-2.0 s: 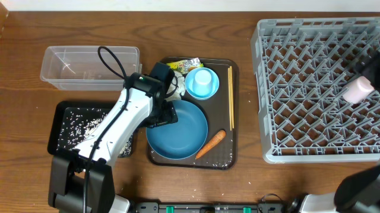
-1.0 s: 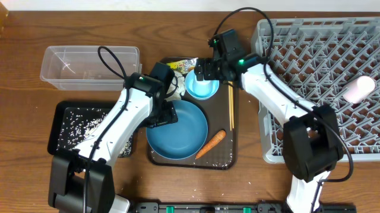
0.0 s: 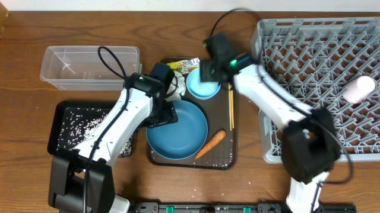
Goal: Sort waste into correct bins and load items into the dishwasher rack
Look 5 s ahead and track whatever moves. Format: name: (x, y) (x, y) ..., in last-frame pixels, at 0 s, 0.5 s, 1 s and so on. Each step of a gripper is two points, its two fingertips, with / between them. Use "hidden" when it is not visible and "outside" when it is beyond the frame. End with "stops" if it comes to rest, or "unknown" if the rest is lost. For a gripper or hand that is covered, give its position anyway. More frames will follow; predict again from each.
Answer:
robot's right gripper: (204, 69)/(219, 69) (362, 25)/outside outside outside outside outside outside outside outside outside outside

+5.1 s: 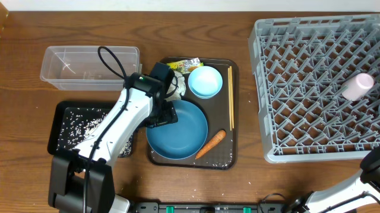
light blue cup: hidden hidden (377, 102) (377, 104) (377, 105) (377, 105) (377, 105) (377, 106) (377, 109) (377, 111) (376, 112)

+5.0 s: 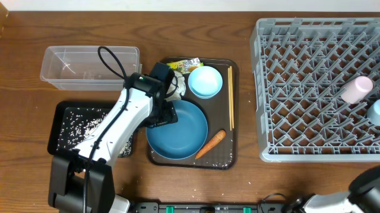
robot's left gripper: (138, 128)/(166, 121) (138, 128)/(166, 121) (138, 128)/(166, 121) (138, 128)/(166, 121) (138, 128)/(166, 121) (138, 128)/(166, 121) (150, 132)/(177, 122) (153, 146)/(181, 139) (160, 142)/(189, 138) (180, 138)/(208, 141) (167, 138)/(191, 137)
robot's right gripper: outside outside (324, 86)/(344, 109) (272, 103)/(299, 109) (273, 103)/(302, 109) stops

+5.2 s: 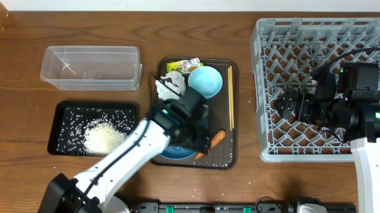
dark blue plate: (177, 130) (177, 130) (177, 126) (177, 116) (178, 111) (178, 111) (178, 110) (178, 108) stops
light blue bowl: (205, 82) (205, 82) (205, 82) (207, 80) (207, 78) (208, 78) (208, 78) (209, 77) stops
crumpled white napkin: (171, 86) (171, 86) (171, 85) (171, 80) (171, 77) (170, 76) (170, 75) (170, 74) stops
yellow snack wrapper: (185, 66) (185, 66) (185, 66) (183, 65) (183, 64) (182, 64) (181, 63) (179, 61) stops
robot's left gripper: (190, 142)/(209, 146) (202, 160)/(208, 162) (184, 164)/(185, 164) (187, 147)/(188, 147) (189, 146)/(198, 146) (191, 143)/(213, 148) (195, 142)/(218, 153) (200, 140)/(222, 151) (205, 141)/(219, 148) (207, 147)/(211, 149) (209, 148)/(214, 150)

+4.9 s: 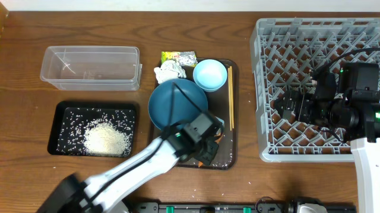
dark blue plate: (178, 106) (178, 106) (178, 106) (178, 106) (178, 106) (178, 106) (178, 106) (178, 106) (179, 107) (183, 117) (183, 120)
orange carrot: (211, 149) hidden hidden (94, 133) (97, 134) stops
robot's left gripper: (208, 149)/(212, 151) (169, 133)/(174, 134) (102, 127)/(107, 124) (91, 133)/(94, 128) (90, 138)/(99, 126) (107, 126)/(116, 115) (157, 119)/(159, 118) (170, 116)/(171, 116) (181, 129)/(182, 129) (205, 141)/(205, 141) (137, 122)/(153, 116)

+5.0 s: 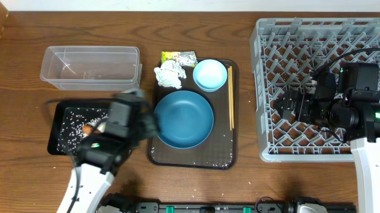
dark blue plate: (183, 120) (183, 120) (183, 120) (183, 120) (183, 120) (183, 120) (184, 118) (185, 117) (187, 112) (193, 96) (199, 79)
robot's left gripper: (137, 122)/(153, 116) (86, 154)/(105, 131) (75, 163)/(90, 135) stops
robot's right gripper: (275, 103)/(304, 109) (275, 103)/(304, 109) (275, 103)/(304, 109) (255, 88)/(278, 94) (176, 116)/(201, 101) (167, 148)/(185, 128) (170, 146)/(178, 137) (161, 131)/(161, 131) (155, 135)/(164, 126) (168, 139)/(168, 138) (163, 123)/(163, 123)

